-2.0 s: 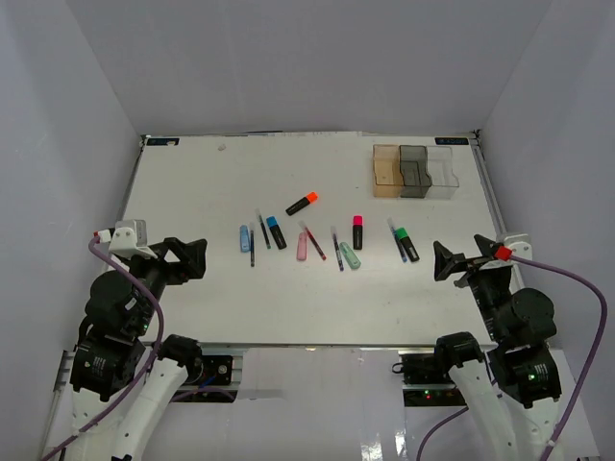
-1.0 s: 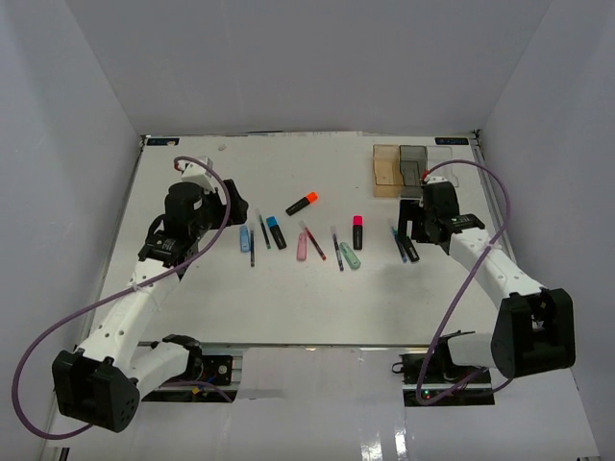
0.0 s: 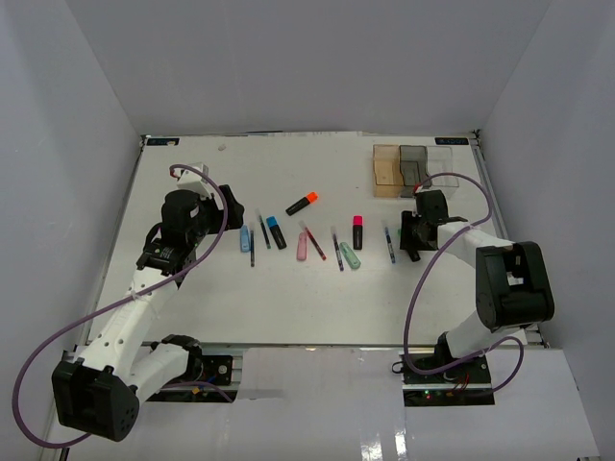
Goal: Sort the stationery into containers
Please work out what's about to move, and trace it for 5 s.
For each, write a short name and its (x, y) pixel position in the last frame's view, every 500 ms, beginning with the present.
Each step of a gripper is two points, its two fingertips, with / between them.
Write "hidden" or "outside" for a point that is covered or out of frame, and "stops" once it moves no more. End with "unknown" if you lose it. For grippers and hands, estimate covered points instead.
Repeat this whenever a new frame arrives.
green-capped black highlighter: (408, 245) (420, 227) (435, 160) (437, 170) (436, 176) (436, 176) (436, 176) (436, 176) (437, 176) (442, 177) hidden
pink-capped black highlighter: (357, 232) (357, 232) (357, 232) (357, 232) (357, 232) (357, 232) (359, 229) (361, 221) hidden (434, 175) hidden
robot's left gripper: (212, 210)/(242, 207) (212, 210)/(242, 207) (213, 211)/(243, 208) (215, 213)/(245, 210) (216, 213)/(246, 211) (216, 213)/(246, 211) (215, 213)/(245, 211) (215, 213)/(245, 211) (215, 214)/(245, 211) (216, 215)/(246, 213) (225, 229)/(253, 223)
robot's right gripper: (403, 245)/(418, 246) (415, 227)/(423, 227) (431, 158)/(440, 158) (434, 163)/(448, 163) (423, 168)/(447, 168) (353, 229)/(377, 227) (351, 236)/(364, 236) (370, 211)/(378, 210) (440, 150)/(449, 150) (430, 169)/(453, 169) (414, 150)/(441, 149)

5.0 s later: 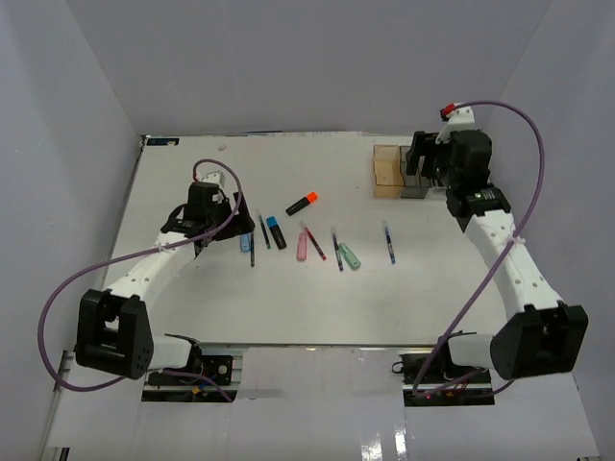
blue-capped black highlighter: (276, 232) (276, 232) (276, 232) (278, 232) (288, 224) (313, 200) (318, 197) (321, 197) (403, 170) hidden (430, 170)
robot's left gripper: (226, 231)/(254, 224) (263, 218)/(291, 211) (268, 229)/(288, 224) (270, 230)/(287, 226) (280, 226)/(289, 224) (310, 195)/(318, 192) (317, 194)/(325, 191) (316, 194)/(327, 190) (276, 191)/(303, 186) (249, 215)/(278, 218) (250, 216)/(278, 220)
robot's right gripper: (409, 154)/(437, 153) (384, 225)/(409, 220) (384, 244)/(408, 238) (385, 244)/(409, 237) (377, 248)/(399, 241) (333, 231)/(351, 222) (311, 218)/(327, 210) (319, 212)/(322, 211) (396, 188)/(400, 188) (444, 163)/(448, 163) (436, 168)/(448, 168)

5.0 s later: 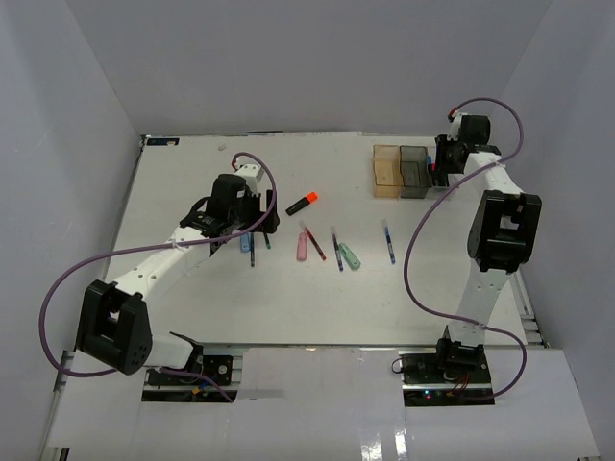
orange-capped black highlighter: (302, 204) (302, 204) (302, 204) (302, 204) (307, 202) (322, 200) (329, 193) (329, 193) (361, 191) hidden hidden
robot's left gripper: (250, 216)/(278, 220) (278, 186)/(304, 194) (294, 194)/(316, 205) (299, 195)/(314, 203) (307, 197)/(315, 199) (322, 186)/(330, 184) (327, 187)/(334, 185) (329, 188)/(336, 186) (311, 191)/(336, 186) (221, 178)/(250, 169) (206, 193)/(237, 187)
robot's right gripper: (436, 168)/(448, 168) (432, 163)/(465, 165) (397, 214)/(424, 212) (391, 218)/(418, 214) (371, 228)/(397, 219) (325, 225)/(351, 215) (315, 209)/(336, 203) (319, 206)/(325, 204) (342, 204)/(346, 203) (441, 163)/(445, 163) (443, 170)/(447, 170)

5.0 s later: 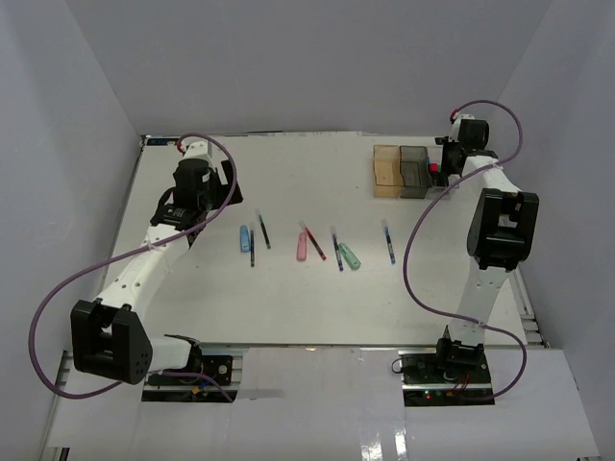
blue pen: (389, 242) (389, 242) (389, 242) (389, 242) (394, 225) (409, 177) (413, 168) (407, 173) hidden (407, 175) (407, 175)
robot's right gripper: (444, 167)/(448, 167) (436, 168)/(453, 169) (376, 217)/(396, 214) (382, 253)/(396, 252) (391, 245)/(393, 245) (409, 173)/(412, 173) (412, 176)/(415, 176) (411, 176)/(418, 176) (375, 192)/(385, 191) (337, 250)/(346, 248) (334, 258)/(342, 256)

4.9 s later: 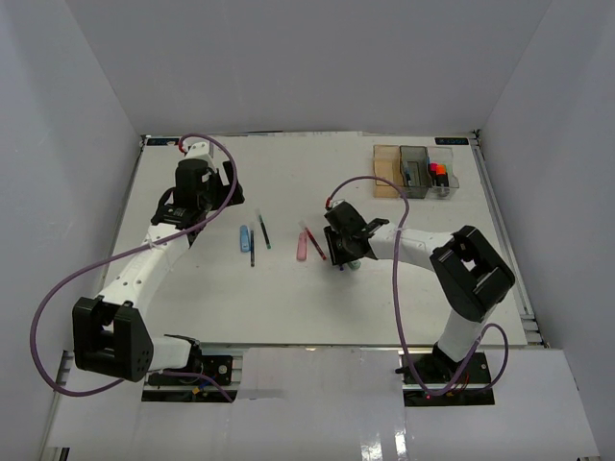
purple pen: (337, 249) (333, 241) (379, 184) (407, 170) (416, 172) stops
red pen: (313, 241) (313, 241) (313, 241) (313, 241) (313, 241) (313, 241) (313, 241) (313, 240) (335, 218) (394, 175) (413, 166)
robot's right gripper: (333, 259)/(342, 257) (337, 254)/(338, 253) (371, 196)/(372, 195) (413, 163)/(415, 163) (412, 172)/(419, 172) (375, 180)/(385, 178) (321, 242)/(330, 237) (311, 247)/(319, 242) (325, 236)/(327, 235) (407, 168)/(410, 168) (410, 167)/(417, 167)

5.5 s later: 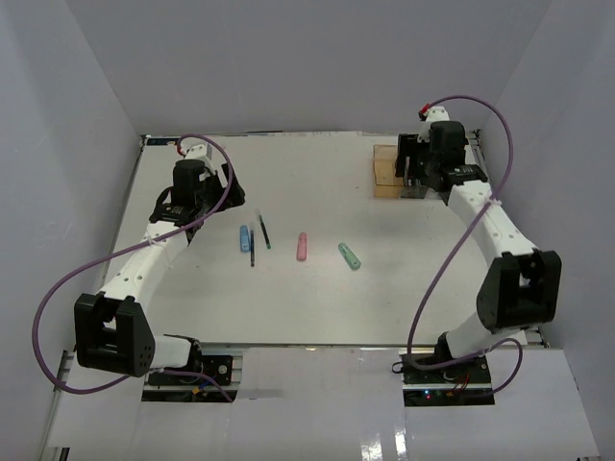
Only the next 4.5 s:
black pen: (252, 245) (252, 245) hidden (254, 245) (282, 232) (326, 212) (333, 208) (336, 207) (353, 195) (404, 162)
robot's left gripper: (214, 199)/(243, 192) (242, 242)/(269, 235) (242, 265)/(260, 261) (252, 260)/(254, 259) (276, 249)/(278, 249) (323, 233)/(325, 233) (333, 230)/(334, 230) (333, 230)/(335, 230) (313, 230)/(334, 233) (234, 188)/(261, 180)
robot's right gripper: (397, 164)/(422, 163) (386, 211)/(413, 208) (381, 225)/(406, 220) (381, 227)/(405, 222) (374, 228)/(397, 222) (335, 213)/(352, 206) (325, 207)/(337, 202) (328, 206)/(330, 205) (351, 188)/(352, 188) (403, 148)/(405, 148)

